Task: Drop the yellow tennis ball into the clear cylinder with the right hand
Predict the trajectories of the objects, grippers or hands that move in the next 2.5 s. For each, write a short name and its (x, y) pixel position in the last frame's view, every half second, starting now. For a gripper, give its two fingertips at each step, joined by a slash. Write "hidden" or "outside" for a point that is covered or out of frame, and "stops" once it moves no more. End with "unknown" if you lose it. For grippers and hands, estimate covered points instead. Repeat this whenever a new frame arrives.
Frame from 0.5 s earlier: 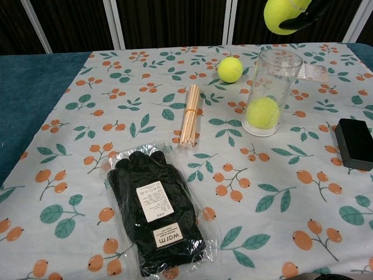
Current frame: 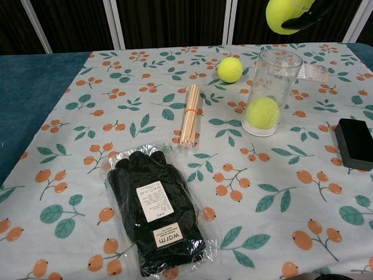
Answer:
yellow tennis ball: (289, 12) (295, 22) (283, 50) (273, 85) stops
right gripper: (282, 26)/(276, 5) (287, 38)/(282, 15) (286, 55)/(279, 25) (310, 31)/(287, 3) outside outside

